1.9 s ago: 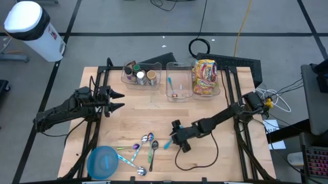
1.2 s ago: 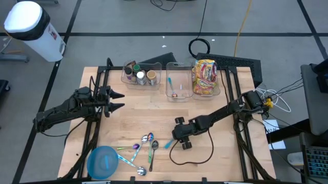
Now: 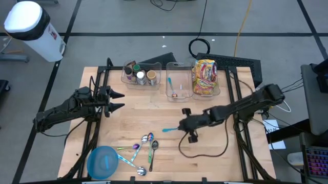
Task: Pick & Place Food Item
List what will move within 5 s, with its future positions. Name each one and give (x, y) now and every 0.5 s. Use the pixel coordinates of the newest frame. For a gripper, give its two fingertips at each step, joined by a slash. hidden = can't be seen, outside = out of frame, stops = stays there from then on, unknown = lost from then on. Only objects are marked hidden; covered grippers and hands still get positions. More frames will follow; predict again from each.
blue plastic spoon: (172, 129) (167, 97) (173, 72) (178, 77) (177, 84) stops
robot's left gripper: (125, 96)/(125, 104) (125, 96)/(125, 104) (125, 96)/(125, 104) (125, 96)/(125, 104) (125, 96)/(125, 104) (125, 96)/(125, 104) (125, 96)/(125, 104) (125, 96)/(125, 104) (126, 95)/(123, 103) (111, 121)/(101, 133) (139, 142)/(128, 154)
robot's right gripper: (178, 129)/(178, 128) (169, 101)/(169, 100) (176, 75)/(177, 75) (181, 78)/(182, 77) (178, 78)/(182, 76) (170, 95)/(170, 90) (174, 132)/(172, 126) (182, 148)/(179, 142) stops

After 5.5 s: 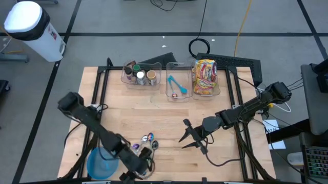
metal spoon with blue patterned handle: (132, 165) hidden hidden (135, 164) (136, 157) hidden (175, 86) (178, 79) (179, 79) (179, 80) (178, 83)
robot's left gripper: (150, 170)/(143, 179) (148, 167)/(144, 174) (148, 165)/(145, 170) (149, 163)/(149, 163) (154, 156)/(154, 156) (168, 132)/(168, 132) (180, 81)/(180, 81) (184, 63)/(184, 63) (183, 66)/(184, 67) (183, 67)/(183, 67) (182, 68)/(183, 70)
robot's right gripper: (182, 148)/(179, 143) (182, 148)/(179, 143) (182, 148)/(179, 143) (182, 148)/(179, 143) (182, 148)/(180, 143) (187, 140)/(185, 135) (196, 130)/(194, 125) (198, 129)/(196, 124) (196, 122)/(195, 117) (194, 115)/(194, 110) (194, 114)/(194, 109)

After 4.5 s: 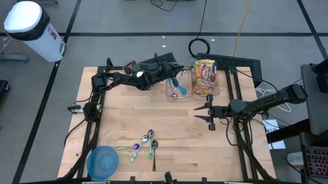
metal spoon with blue patterned handle: (179, 80) (178, 83) (179, 88) stops
small purple and gold spoon: (129, 147) (129, 147) (129, 147) (129, 147) (129, 147) (129, 147) hidden hidden hidden (150, 129) (169, 110)
robot's left gripper: (183, 67)/(183, 67) (182, 68)/(183, 70) (181, 67)/(184, 73) (155, 90)/(156, 98) (137, 124)/(138, 132) (138, 139)/(138, 147) (137, 141)/(136, 149) (137, 142)/(137, 146) (138, 141)/(137, 145) (150, 131)/(151, 135) (174, 99)/(176, 103)

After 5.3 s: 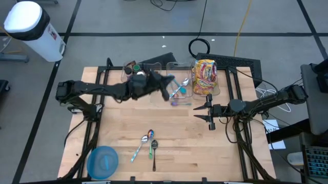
small purple and gold spoon: (181, 104) (189, 110) (189, 110) (189, 110) (184, 113) (178, 109) (179, 74) (178, 77) (177, 78) (174, 80) (174, 80)
robot's left gripper: (174, 77)/(174, 77) (172, 74)/(173, 75) (173, 78)/(174, 79) (173, 78)/(174, 79) (174, 88)/(174, 89) (166, 114)/(166, 114) (162, 116)/(162, 116) (163, 114)/(163, 114) (163, 113)/(163, 115) (163, 113)/(163, 115) (152, 125)/(153, 128)
robot's right gripper: (194, 115)/(194, 110) (192, 111)/(193, 106) (189, 120)/(189, 113) (186, 119)/(187, 114) (184, 118)/(184, 117) (178, 115)/(178, 115) (178, 76)/(178, 76) (177, 77)/(177, 77) (176, 79)/(177, 76) (175, 87)/(176, 79) (189, 125)/(184, 116)

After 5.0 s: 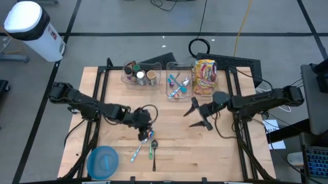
metal spoon with blue patterned handle: (140, 148) (140, 148) (140, 143) (140, 138) (143, 129) (159, 108) (168, 103) (170, 107) (171, 111) stops
robot's left gripper: (152, 125)/(153, 128) (140, 138)/(143, 146) (137, 135)/(141, 141) (137, 135)/(138, 135) (145, 126)/(146, 126) (163, 105)/(164, 105) (171, 102)/(171, 102) (174, 108)/(174, 108) (174, 111)/(174, 111) stops
robot's right gripper: (189, 125)/(184, 116) (186, 122)/(183, 112) (186, 122)/(183, 112) (186, 122)/(183, 112) (186, 122)/(183, 112) (183, 119)/(180, 109) (175, 96)/(177, 89) (175, 107)/(174, 100) (179, 117)/(175, 110) (174, 121)/(171, 111) (171, 116)/(170, 112)

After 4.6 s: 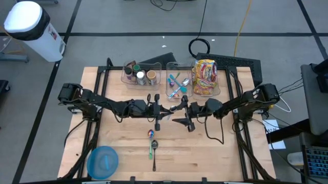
metal spoon with blue patterned handle: (171, 112) (171, 113) (172, 112) (175, 98) (180, 73) (179, 75) (179, 78) stops
robot's left gripper: (174, 112)/(174, 112) (174, 112)/(174, 112) (173, 113)/(173, 119) (162, 113)/(161, 124) (162, 111)/(162, 122) (162, 110)/(162, 122) (162, 110)/(161, 122) (161, 111)/(161, 122) (156, 127)/(159, 135) (145, 130)/(151, 136) (141, 121)/(148, 126)
robot's right gripper: (172, 120)/(170, 111) (171, 116)/(171, 113) (172, 118)/(172, 118) (172, 95)/(172, 95) (179, 70)/(179, 70) (177, 72)/(178, 72) (175, 75)/(177, 71) (184, 103)/(178, 98) (198, 128)/(190, 122) (196, 126)/(189, 120) (195, 126)/(188, 120)

